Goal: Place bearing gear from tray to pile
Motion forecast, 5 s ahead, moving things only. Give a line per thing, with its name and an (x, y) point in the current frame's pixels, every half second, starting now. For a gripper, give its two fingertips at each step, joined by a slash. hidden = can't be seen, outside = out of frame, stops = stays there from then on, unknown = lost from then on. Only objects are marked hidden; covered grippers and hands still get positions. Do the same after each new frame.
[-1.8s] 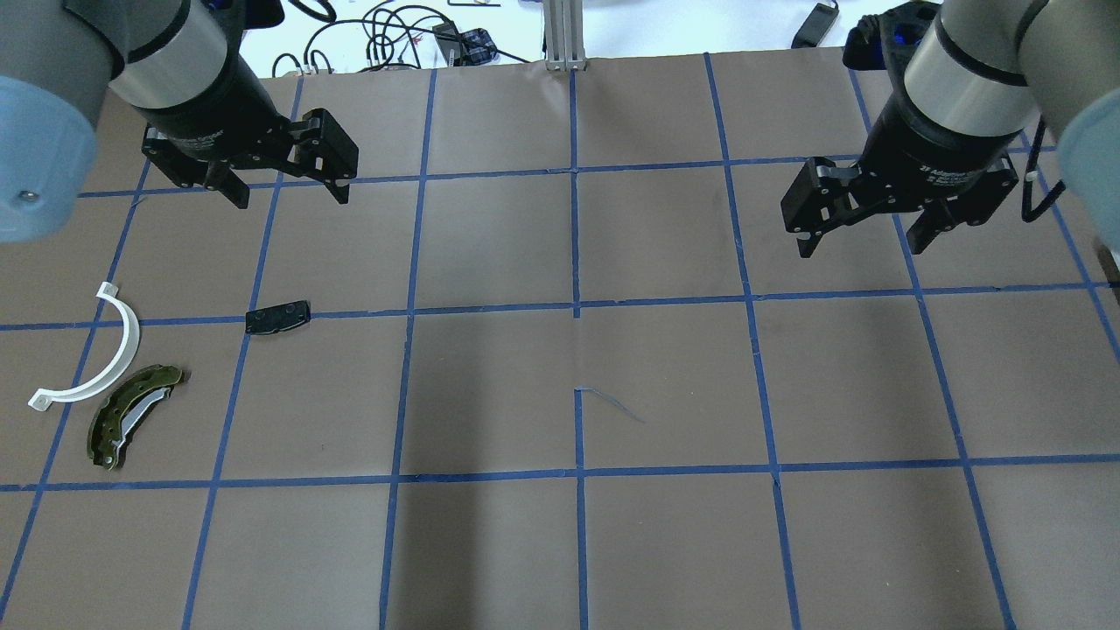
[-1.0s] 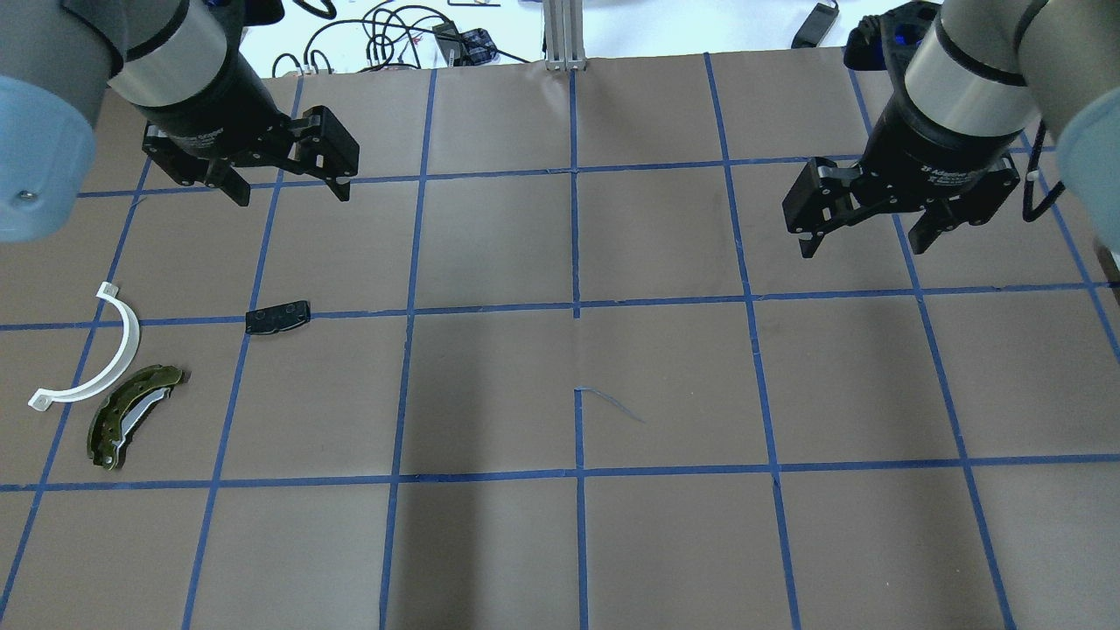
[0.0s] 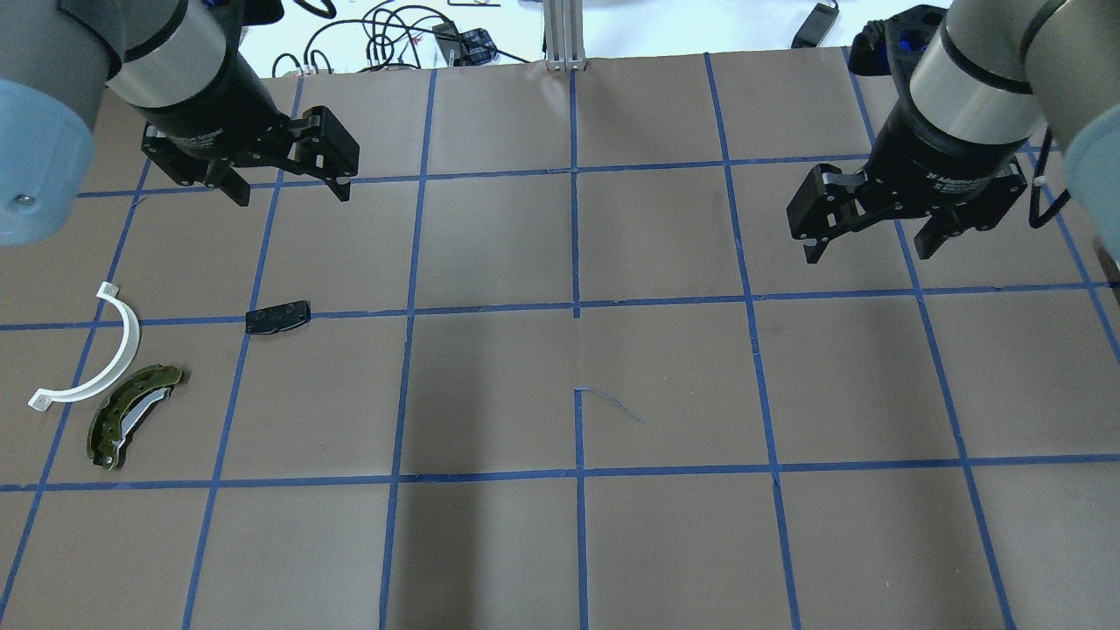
robot's right gripper: (812, 254)/(916, 251) (815, 253)/(918, 249) (902, 245)/(1006, 232) (1060, 234)/outside outside outside outside outside outside outside outside

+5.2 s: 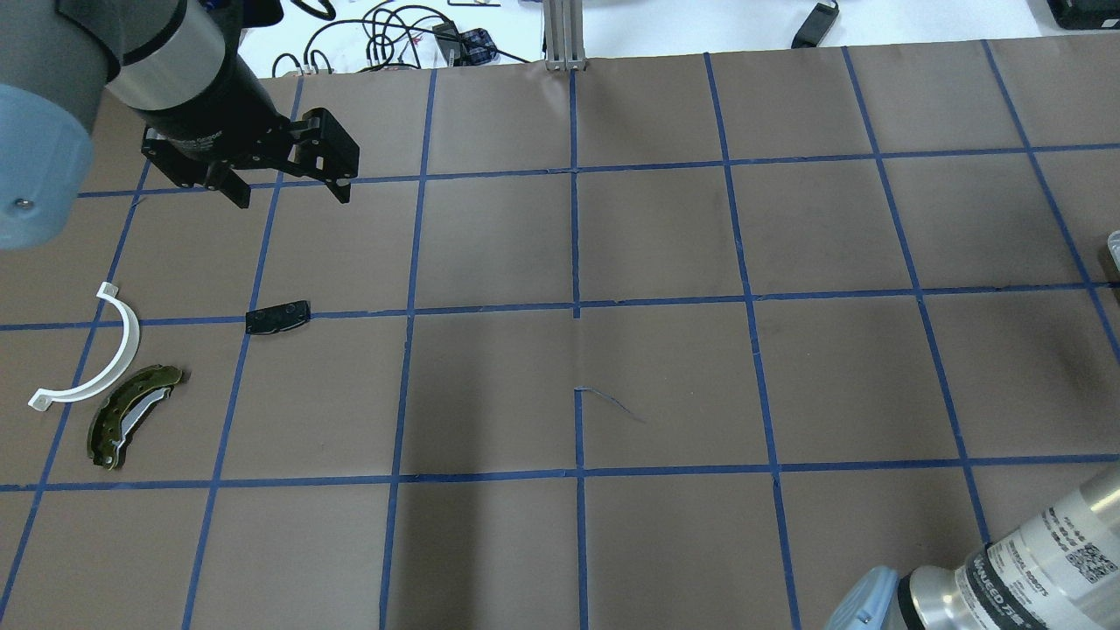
small black bearing gear: hidden hidden hidden hidden hidden (719, 216) (604, 275) (553, 316) (523, 354) stops
robot's left gripper: (252, 200)/(343, 194) (252, 200)/(343, 194) (251, 199)/(343, 193) (251, 199)/(343, 193) (252, 200)/(344, 194) (253, 202)/(344, 195) (253, 202)/(344, 196) (253, 202)/(344, 196) (255, 201)/(346, 194) (268, 207)/(355, 200) (308, 278)/(385, 273)
robot's right gripper: outside outside outside outside (909, 169)/(929, 170) (716, 210)/(734, 214) (589, 275)/(605, 280) (530, 328)/(545, 333) (521, 348)/(535, 353) (515, 329)/(557, 342) (611, 248)/(666, 266)

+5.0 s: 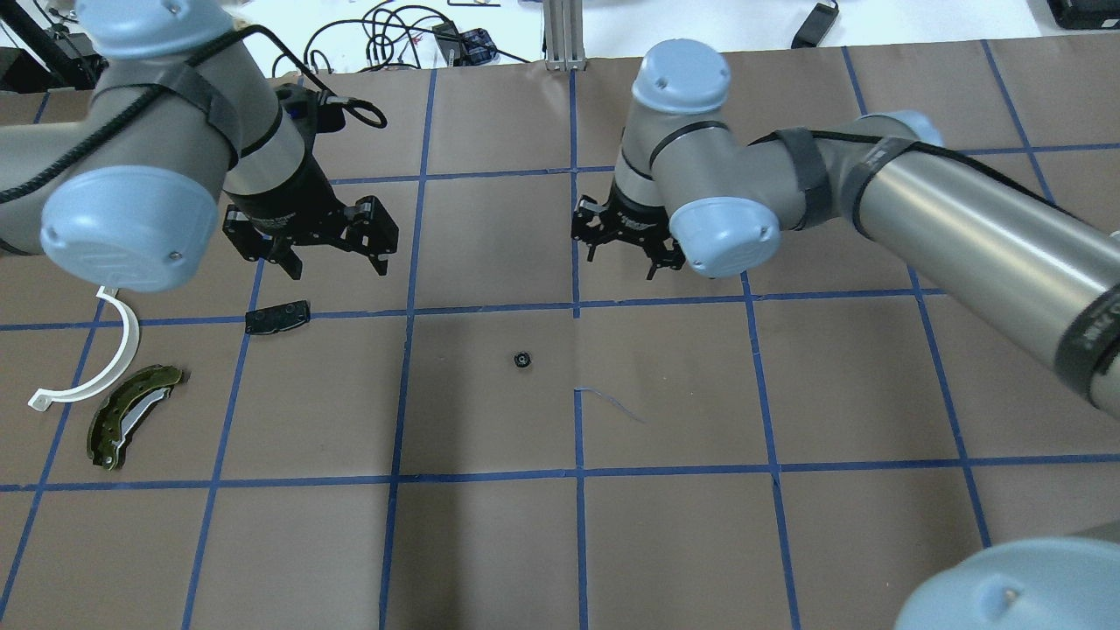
small black bearing gear: (521, 360) (521, 360) (521, 360) (521, 360) (521, 360) (521, 360) (521, 360) (522, 360) (462, 337) (390, 310) (284, 312)
robot's left gripper: (304, 273)/(382, 267) (351, 324)/(417, 320) (385, 351)/(447, 344) (465, 350)/(524, 338) (493, 357)/(551, 344) (497, 360)/(552, 348) (501, 367)/(547, 358) (516, 367)/(535, 363) (507, 328)/(527, 325) (401, 297)/(422, 294) (258, 329)/(279, 329)
robot's right gripper: (597, 256)/(651, 273) (760, 206)/(819, 222) (923, 206)/(986, 213) (1069, 207)/outside outside outside outside outside outside outside outside

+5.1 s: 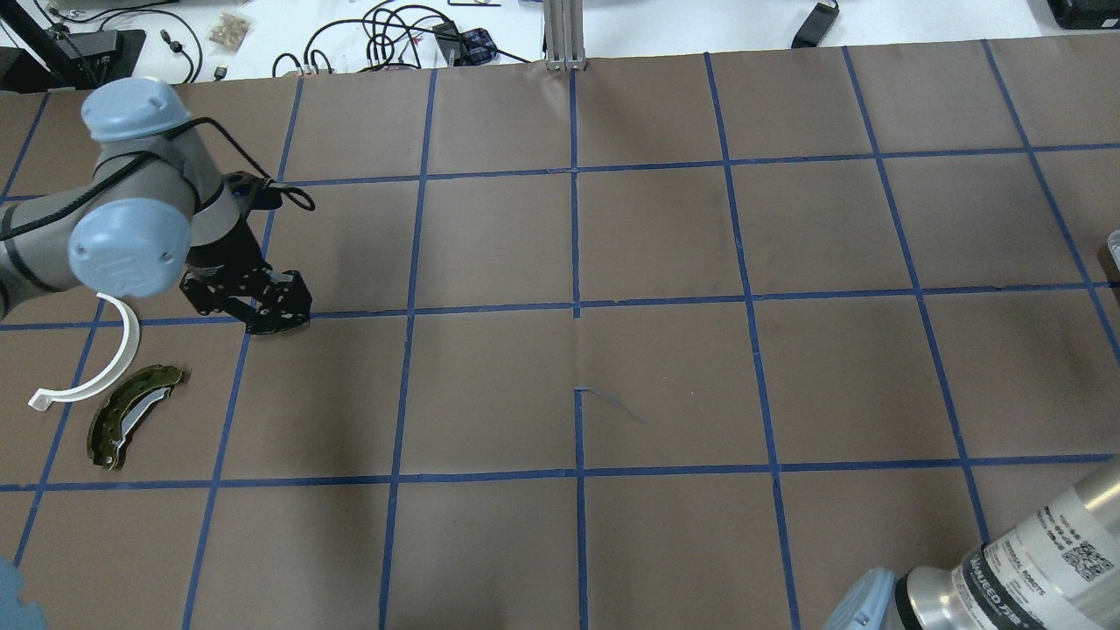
small black bearing gear: (254, 322) (200, 365) (201, 385) stops
small black bearing gear: hidden hidden (1020, 212) (845, 212) (709, 246) (609, 308) (563, 335) (518, 363) stops
robot's left gripper: (235, 338)/(255, 339) (186, 373)/(205, 375) (186, 374)/(215, 376) (170, 335)/(235, 342) (224, 267)/(303, 266) (272, 225)/(360, 226) (276, 229)/(365, 231) (276, 230)/(365, 232) (275, 231)/(364, 233) (278, 236)/(366, 237) (327, 289)/(403, 290)
robot's right gripper: outside outside (1020, 211)/(1041, 213) (839, 211)/(860, 213) (691, 245)/(710, 248) (595, 314)/(612, 317) (540, 358)/(556, 361) (508, 368)/(524, 372) (504, 359)/(531, 364) (546, 308)/(614, 316) (697, 273)/(775, 274)

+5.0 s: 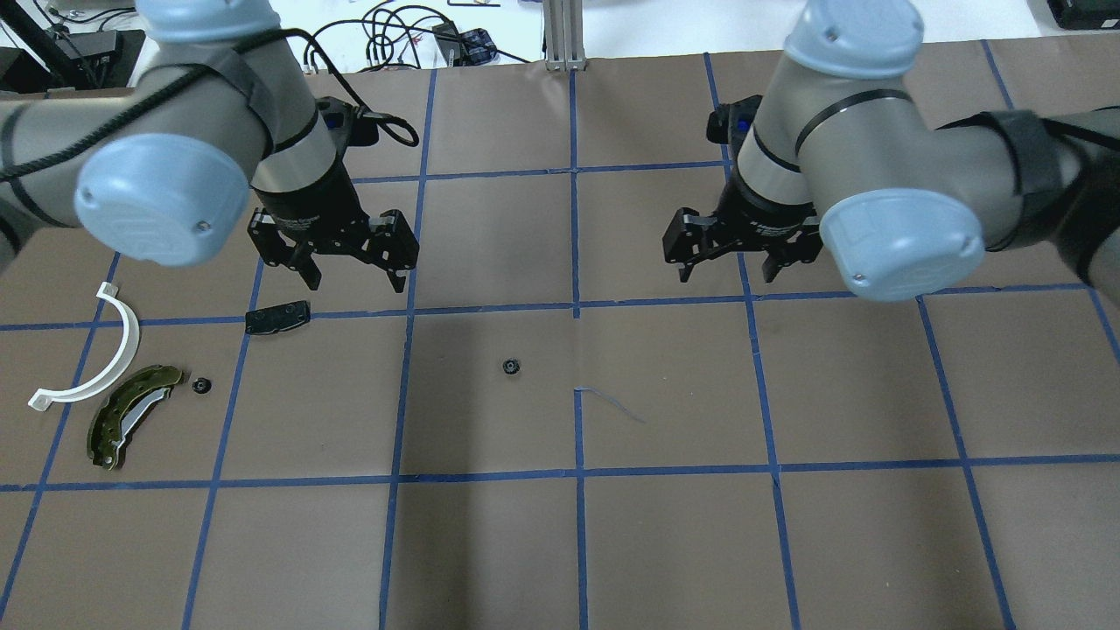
small black bearing gear: (511, 367) (511, 367) (511, 367) (511, 367) (511, 367) (511, 367) (511, 367) (499, 353) (442, 327) (300, 335) (215, 356)
robot's left gripper: (321, 284)/(398, 285) (382, 330)/(448, 329) (446, 345)/(509, 338) (472, 364)/(533, 359) (477, 372)/(537, 368) (480, 372)/(535, 367) (497, 369)/(521, 367) (498, 362)/(518, 360) (434, 330)/(454, 329) (294, 332)/(316, 333) (210, 360)/(231, 361)
robot's right gripper: (683, 275)/(761, 276) (773, 246)/(860, 250) (797, 231)/(890, 236) (799, 239)/(895, 242) (804, 237)/(902, 241) (804, 238)/(903, 242) (789, 243)/(887, 246) stops

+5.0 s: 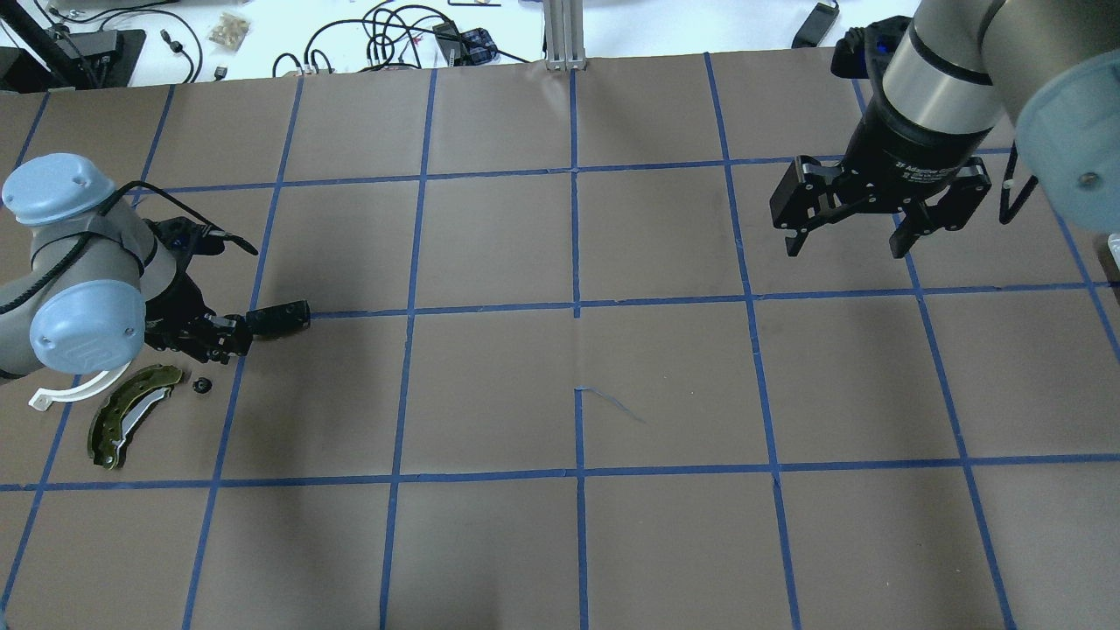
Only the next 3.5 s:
small black bearing gear: (213, 355) (225, 366) (237, 376) stops
robot's left gripper: (211, 359)/(231, 360) (212, 365)/(233, 366) (206, 367)/(239, 369) (190, 336)/(255, 339) (259, 260)/(338, 257) (293, 195)/(384, 192) (294, 182)/(385, 172) (286, 182)/(377, 174)

